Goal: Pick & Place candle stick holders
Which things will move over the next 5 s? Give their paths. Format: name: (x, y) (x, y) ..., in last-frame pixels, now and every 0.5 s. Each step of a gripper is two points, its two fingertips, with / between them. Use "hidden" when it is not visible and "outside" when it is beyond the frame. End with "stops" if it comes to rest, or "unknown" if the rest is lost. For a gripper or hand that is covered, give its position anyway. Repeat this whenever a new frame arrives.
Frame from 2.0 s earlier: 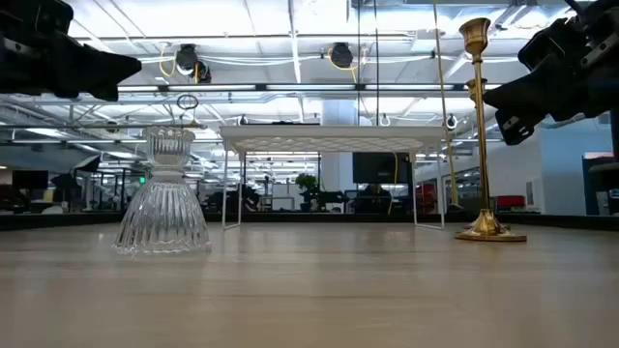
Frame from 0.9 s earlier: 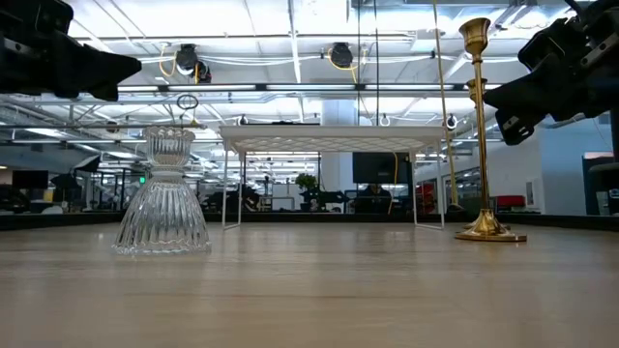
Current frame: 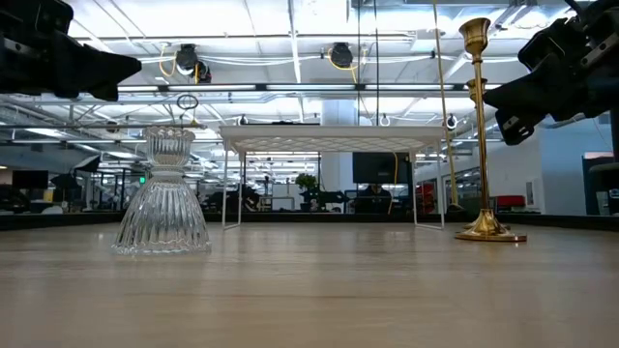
medium brass candlestick holder: (483, 132) (483, 132) (483, 132) (483, 132) (483, 132) (483, 132) (483, 132) (483, 132) (482, 133) (477, 134) (464, 127)
robot's left gripper: (140, 66)/(136, 64) (140, 66)/(136, 64) (140, 66)/(136, 64) (140, 66)/(136, 64) (140, 66)/(136, 64) (140, 66)/(136, 64) (140, 66)/(136, 64) (139, 59)/(136, 56) (142, 39)/(138, 35) (151, 34)/(143, 20) (164, 63)/(159, 53)
robot's right gripper: (495, 130)/(494, 130) (495, 130)/(494, 130) (493, 122)/(492, 122) (493, 122)/(492, 122) (493, 122)/(492, 122) (493, 122)/(493, 122) (493, 119)/(492, 119) (501, 110)/(489, 118) (493, 99)/(469, 117) (467, 121)/(453, 130) (446, 82)/(445, 83)

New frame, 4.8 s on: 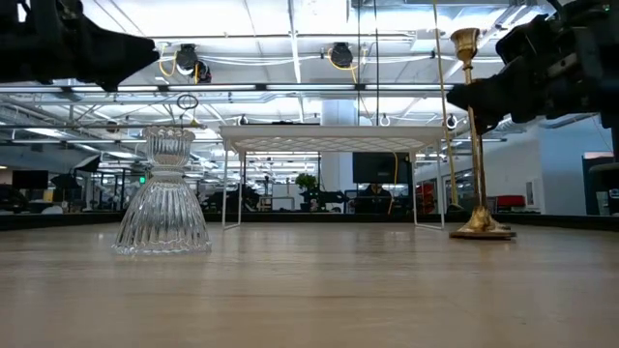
medium brass candlestick holder: (475, 135) (447, 115) (418, 95) (396, 80) stops
robot's right gripper: (458, 126)/(457, 127) outside (393, 28)/(393, 28) (384, 69)/(384, 70) (387, 71)/(387, 71) (386, 71)/(389, 74) (410, 59)/(415, 66) (454, 78)/(459, 86) (457, 85)/(461, 92) (468, 99)/(473, 103) (469, 147)/(474, 150)

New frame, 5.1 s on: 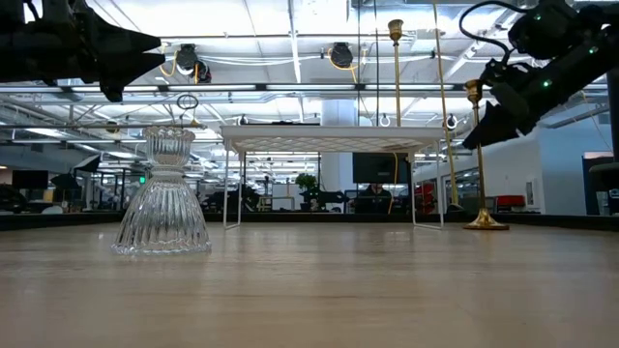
tall brass candlestick holder: (480, 156) (464, 138) (469, 67) (461, 61) (433, 54) (415, 51) (416, 58) (417, 64) stops
robot's left gripper: (166, 58)/(160, 43) (166, 58)/(160, 43) (166, 58)/(160, 43) (166, 58)/(160, 42) (166, 58)/(160, 42) (166, 64)/(161, 49) (167, 66)/(162, 51) (167, 66)/(162, 51) (167, 65)/(161, 51) (166, 50)/(160, 37) (146, 5)/outside
robot's right gripper: (471, 152)/(475, 154) (456, 128)/(457, 128) (462, 62)/(462, 62) (454, 55)/(454, 55) (436, 24)/(436, 25) (409, 36)/(409, 37) (402, 48)/(402, 49) (408, 55)/(409, 56) (413, 64)/(414, 69) (440, 62)/(440, 73) (459, 98)/(456, 110)

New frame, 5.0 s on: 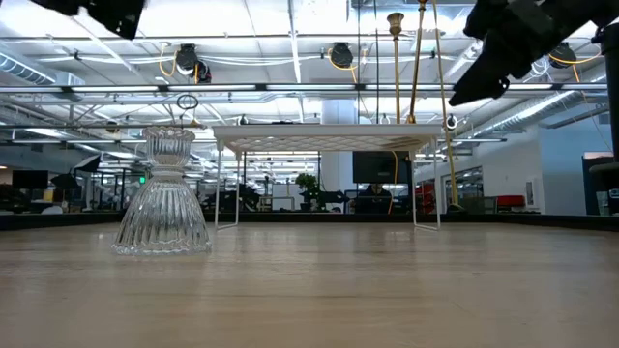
short brass candlestick holder: hidden hidden hidden hidden (2, 114) (94, 54) (211, 14) (304, 14) (356, 76) (356, 90) (356, 89)
robot's left gripper: (146, 5)/outside outside outside outside outside (112, 11)/outside outside outside (365, 54)/(370, 49) (369, 67)/(375, 61) (371, 61)/(376, 55)
robot's right gripper: (459, 98)/(456, 110) (465, 82)/(455, 99) (461, 58)/(448, 78) (457, 72)/(444, 91) (443, 78)/(431, 96) (417, 78)/(408, 96) (445, 100)/(430, 119) (469, 110)/(448, 132) (464, 120)/(448, 138) (466, 125)/(448, 140) (466, 126)/(448, 139)

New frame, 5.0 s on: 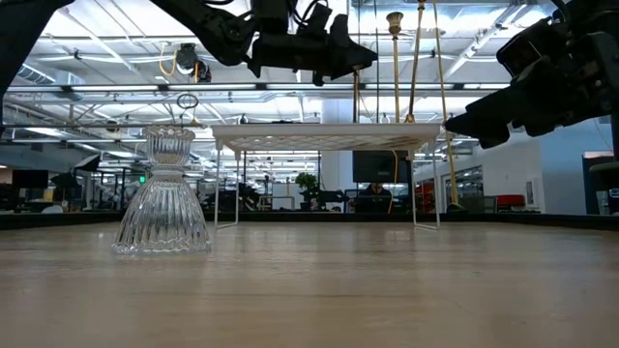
robot's left gripper: (371, 61)/(376, 55) (374, 57)/(379, 52) (375, 59)/(380, 53) (377, 57)/(382, 52) (375, 60)/(384, 52) (354, 35)/(360, 28) (261, 11)/outside (202, 89)/(201, 77) (166, 152)/(174, 146) (151, 183)/(160, 181) (155, 191)/(166, 184)

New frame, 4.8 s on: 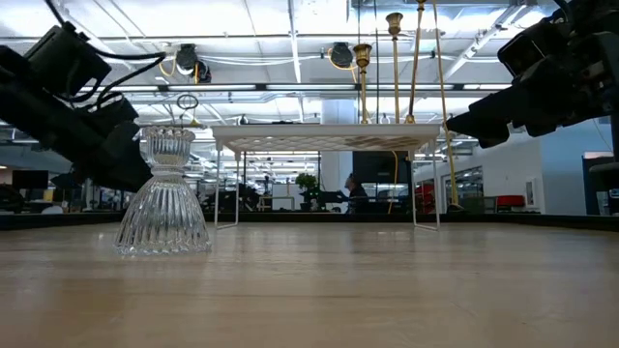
ribbed glass candlestick holder: hidden hidden hidden hidden hidden (181, 142) (207, 99) (240, 92) (247, 110) stops
robot's left gripper: (151, 191)/(163, 186) (158, 187)/(170, 179) (158, 185)/(168, 182) (159, 194)/(169, 193) (171, 181)/(179, 178) (182, 147)/(190, 145) (202, 97)/(212, 98) (244, 84)/(251, 79) (251, 109)/(260, 105) (247, 103)/(258, 102) (218, 87)/(227, 81)
robot's right gripper: (469, 125)/(449, 138) (469, 125)/(449, 137) (469, 126)/(449, 137) (468, 120)/(448, 132) (468, 121)/(447, 131) (468, 120)/(448, 132) (468, 120)/(448, 132) (467, 115)/(447, 126) (465, 104)/(445, 117) stops

